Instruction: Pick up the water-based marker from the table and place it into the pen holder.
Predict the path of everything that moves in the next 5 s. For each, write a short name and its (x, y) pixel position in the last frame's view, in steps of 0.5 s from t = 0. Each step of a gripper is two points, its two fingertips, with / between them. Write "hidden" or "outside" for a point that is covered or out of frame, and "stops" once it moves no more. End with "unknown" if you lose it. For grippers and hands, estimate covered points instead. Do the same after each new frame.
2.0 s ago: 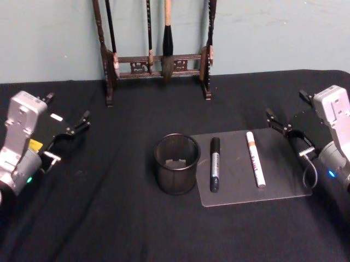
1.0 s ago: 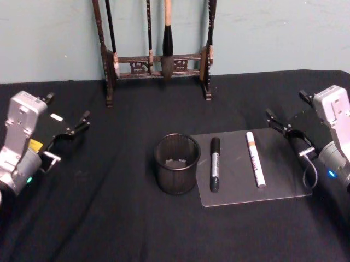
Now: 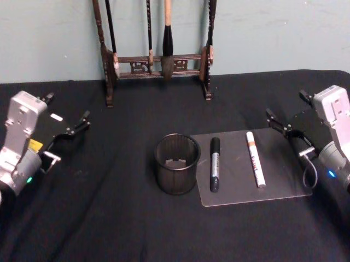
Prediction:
robot's right gripper: (270, 114)/(302, 96) (266, 118)/(297, 102) (255, 132)/(285, 119) (245, 141)/(275, 129) (241, 147)/(270, 135) (240, 150)/(268, 139) (238, 154)/(266, 142) stops

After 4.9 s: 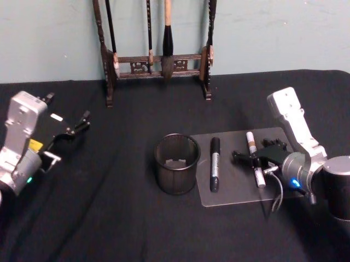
white paint marker: (255, 159) (255, 159) (257, 159) (258, 155) (254, 135) (245, 102) (215, 104) (186, 107) (170, 115) (166, 121) (165, 123)
robot's right gripper: (238, 156)/(266, 145) (241, 155)/(263, 146) (248, 152)/(257, 148) (250, 151)/(255, 149) (248, 125)/(253, 122) (237, 91)/(242, 88) (202, 87)/(207, 84) (173, 95)/(178, 91) (160, 108)/(164, 103) (156, 114)/(161, 110) (156, 116)/(161, 112)

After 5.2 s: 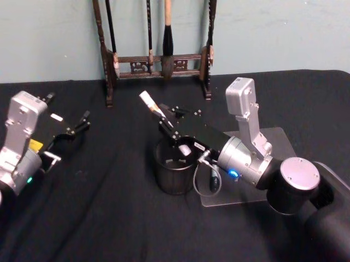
white paint marker: (165, 123) (171, 137) (177, 151) stops
robot's right gripper: (156, 116)/(161, 111) (149, 120)/(166, 105) (148, 113)/(174, 90) (188, 87)/(218, 69) (229, 113)/(259, 99) (219, 139)/(248, 125) (211, 148)/(238, 135) (204, 153)/(231, 140) (203, 157)/(231, 143) (203, 160)/(230, 146) (203, 160)/(230, 147)

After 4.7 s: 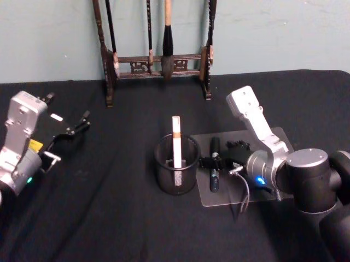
black marker: (215, 165) (215, 165) (220, 165) (220, 158) (222, 134) (216, 114) (197, 117) (178, 120) (172, 126) (171, 130) (172, 141)
robot's right gripper: (203, 161)/(230, 147) (205, 159)/(227, 147) (212, 155)/(222, 150) (213, 154)/(220, 151) (213, 119)/(220, 115) (205, 97)/(212, 93) (183, 101)/(190, 96) (168, 109)/(175, 104) (162, 115)/(169, 110) (162, 119)/(169, 114) (157, 121)/(172, 110)

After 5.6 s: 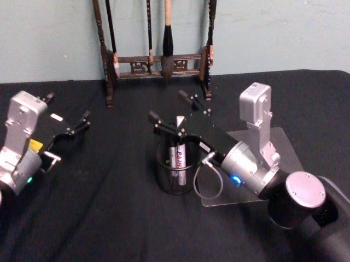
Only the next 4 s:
robot's right gripper: (152, 118)/(180, 97) (187, 84)/(218, 67) (228, 95)/(260, 81) (238, 124)/(268, 109) (237, 130)/(267, 115) stops

